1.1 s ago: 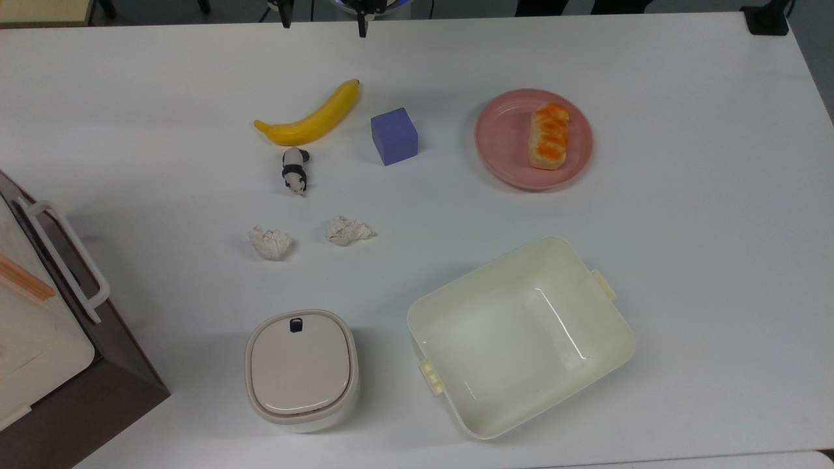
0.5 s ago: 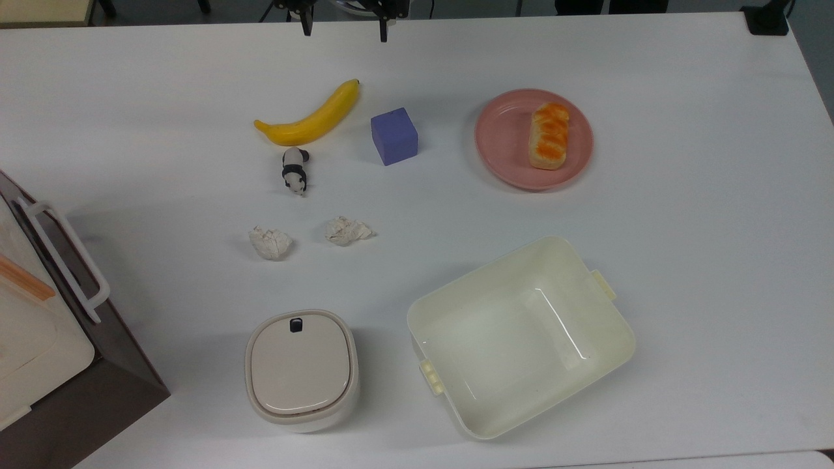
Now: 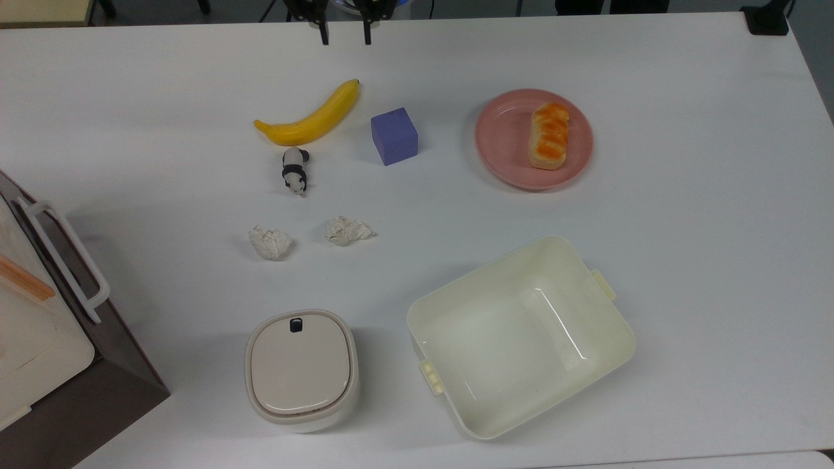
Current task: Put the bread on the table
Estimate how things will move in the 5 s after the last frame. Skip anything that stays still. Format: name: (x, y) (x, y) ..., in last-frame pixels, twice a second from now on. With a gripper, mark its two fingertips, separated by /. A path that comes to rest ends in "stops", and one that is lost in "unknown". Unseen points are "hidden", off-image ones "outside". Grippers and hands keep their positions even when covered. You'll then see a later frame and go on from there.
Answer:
gripper: (327, 41)/(366, 40) (346, 42)/(347, 42) (345, 43)/(346, 43) (334, 84)/(334, 84) (316, 184)/(316, 184) (301, 256)/(302, 256) (291, 311)/(292, 311) (287, 324)/(288, 324) (316, 258)/(318, 258) (368, 150)/(383, 150) (366, 110)/(430, 107)

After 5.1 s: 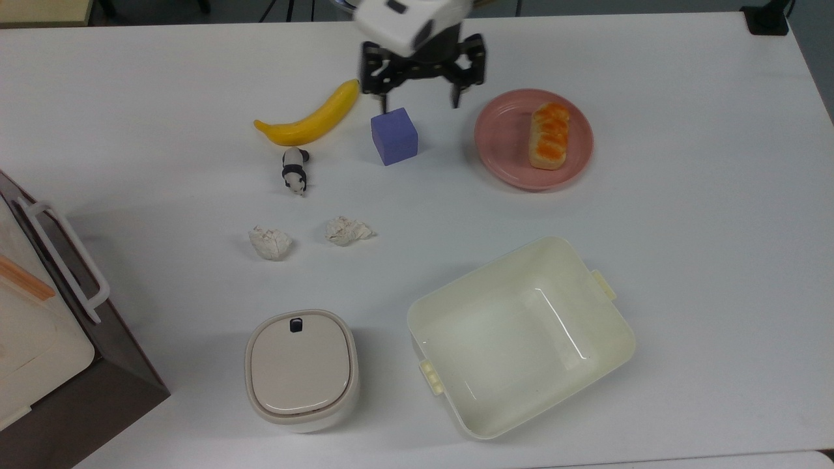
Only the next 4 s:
golden bread loaf: (550, 135) (550, 135) (550, 135) (550, 135) (551, 135) (550, 132) (496, 140) (411, 170) (383, 195)
gripper: (391, 108)/(455, 102) (496, 98)/(553, 84) (527, 117)/(581, 110) (529, 131)/(580, 126) (529, 138)/(565, 134) (546, 129)/(558, 128) (483, 144)/(498, 142) (391, 166)/(417, 163) (341, 165)/(400, 161)

